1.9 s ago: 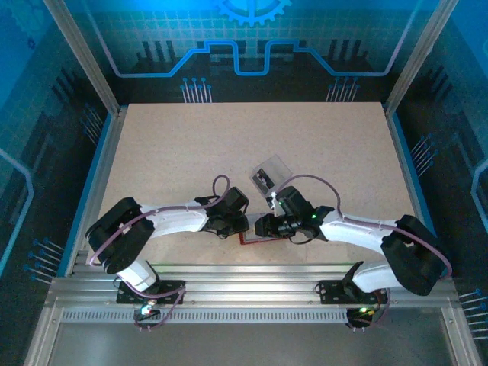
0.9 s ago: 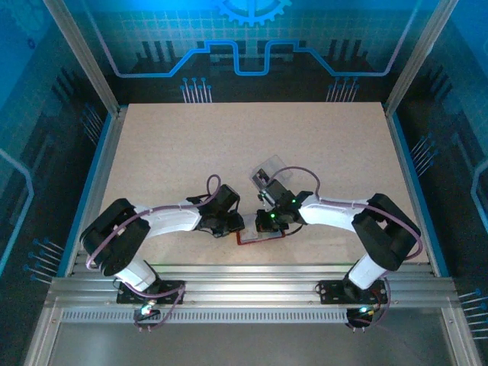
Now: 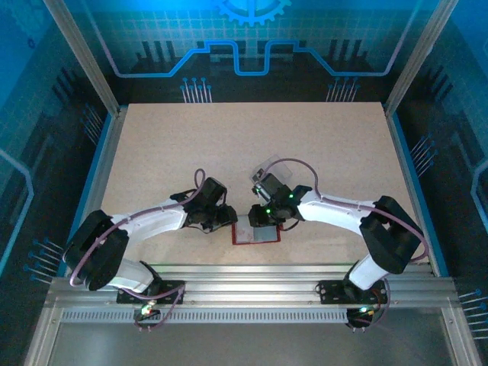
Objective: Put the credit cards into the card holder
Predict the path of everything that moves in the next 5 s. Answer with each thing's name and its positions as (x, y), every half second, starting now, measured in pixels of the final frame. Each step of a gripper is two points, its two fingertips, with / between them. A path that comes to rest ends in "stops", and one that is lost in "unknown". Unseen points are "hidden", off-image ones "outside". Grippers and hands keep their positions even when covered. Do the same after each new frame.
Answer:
robot's left gripper: (225, 224)/(234, 221) (231, 228)/(238, 225) (231, 230)/(238, 228) (233, 230)/(240, 228) (234, 230)/(240, 228) (234, 230)/(241, 228) (234, 230)/(241, 228) (236, 230)/(243, 229) (236, 230)/(243, 228) (236, 230)/(244, 228) (228, 235)/(236, 233)
robot's right gripper: (252, 222)/(258, 221) (263, 223)/(270, 220) (266, 225)/(271, 223) (267, 221)/(267, 221) (269, 219)/(274, 217) (267, 220)/(273, 217) (268, 219)/(269, 219) (264, 215)/(264, 215) (254, 218)/(256, 217) (247, 221)/(256, 219) (236, 219)/(245, 218)

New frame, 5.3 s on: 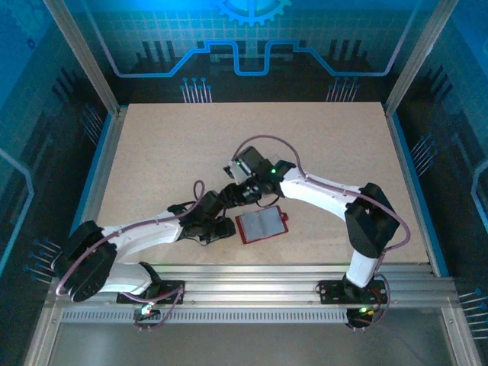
robot's left gripper: (221, 236)/(231, 232) (215, 231)/(228, 227) (221, 227)/(234, 223) (224, 227)/(236, 223) stops
robot's right gripper: (221, 205)/(231, 203) (256, 175)/(268, 171) (262, 182)/(273, 176) (262, 182)/(271, 177) (262, 181)/(271, 176) (264, 176)/(274, 172) (265, 175)/(274, 172) (262, 178)/(270, 174) (266, 176)/(273, 173) (262, 179)/(271, 175) (264, 179)/(269, 176)

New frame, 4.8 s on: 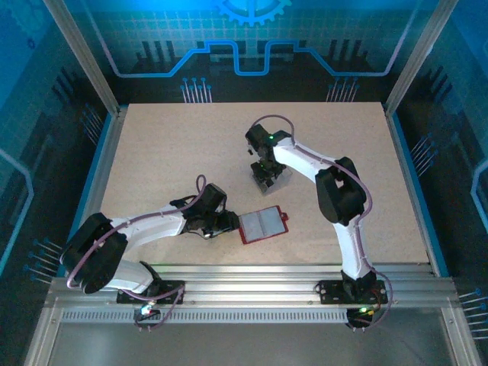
black credit card: (265, 181) (264, 180) (265, 179) (266, 179) (269, 177) (276, 177) (271, 206) (266, 209) (265, 211) (265, 212) (264, 217)
robot's left gripper: (226, 230)/(237, 227) (226, 231)/(236, 227) (227, 229)/(238, 225) (235, 207)/(246, 203) (246, 185)/(256, 181) (239, 200)/(251, 197) (237, 224)/(250, 223) (236, 227)/(247, 226) stops
robot's right gripper: (262, 179)/(270, 175) (265, 178)/(269, 176) (267, 179)/(269, 178) (266, 178)/(267, 178) (267, 177)/(268, 177) (281, 169)/(282, 169) (274, 207)/(274, 207) (270, 208)/(270, 208) (268, 210)/(269, 210) (268, 210)/(268, 210) (269, 215)/(269, 215)

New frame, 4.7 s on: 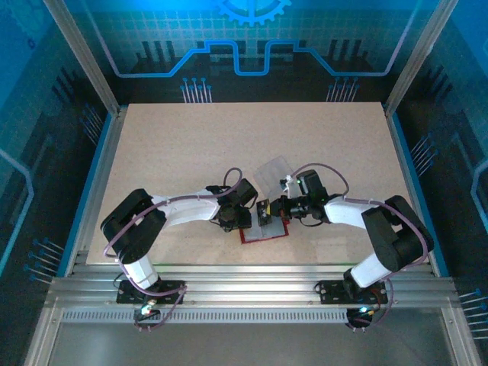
black credit card: (265, 213) (264, 219) (265, 223) (265, 226) (263, 226) (261, 226) (258, 226) (259, 225) (260, 225) (256, 226) (255, 226)
robot's right gripper: (268, 211)/(268, 211) (268, 219)/(268, 219) (268, 222)/(268, 222) (268, 225)/(269, 225) (267, 226)/(267, 226) (266, 226)/(267, 226) (263, 225)/(263, 225) (265, 224)/(266, 224) (265, 223)/(266, 223) (261, 224)/(262, 224) (257, 225)/(259, 225)

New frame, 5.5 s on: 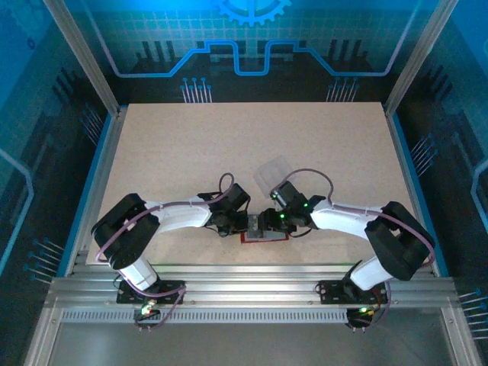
red card holder: (265, 227) (265, 227) (265, 227) (261, 226) (259, 226) (259, 225) (260, 225) (259, 225) (258, 226) (259, 225) (271, 218)
robot's left gripper: (242, 231)/(243, 230) (242, 231)/(243, 230) (242, 231)/(243, 231) (247, 230)/(250, 229) (221, 234)/(229, 232) (208, 234)/(216, 231) (217, 225)/(226, 223) (238, 221)/(245, 220) (248, 222)/(251, 221) stops
robot's right gripper: (260, 226)/(273, 227) (271, 219)/(289, 216) (289, 224)/(289, 223) (262, 215)/(263, 215) (247, 221)/(247, 221) (235, 210)/(247, 209) (271, 223)/(274, 223) (258, 230)/(271, 227) (261, 229)/(269, 228) (264, 224)/(277, 224) (261, 223)/(262, 223)

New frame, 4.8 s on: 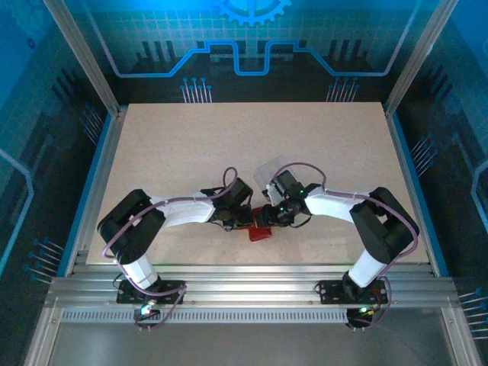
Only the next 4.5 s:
red card holder: (259, 224) (290, 209) (283, 215) (276, 217) (275, 220) stops
robot's left gripper: (247, 224)/(249, 224) (225, 226)/(235, 224) (210, 227)/(220, 223) (206, 226)/(217, 223) (203, 228)/(215, 224) (241, 228)/(254, 226) (250, 226)/(264, 224) stops
robot's right gripper: (257, 225)/(266, 225) (292, 209)/(293, 209) (279, 214)/(280, 214) (297, 206)/(299, 205) (256, 224)/(271, 215) (290, 213)/(303, 212) (286, 211)/(293, 212) (286, 213)/(291, 213) stops

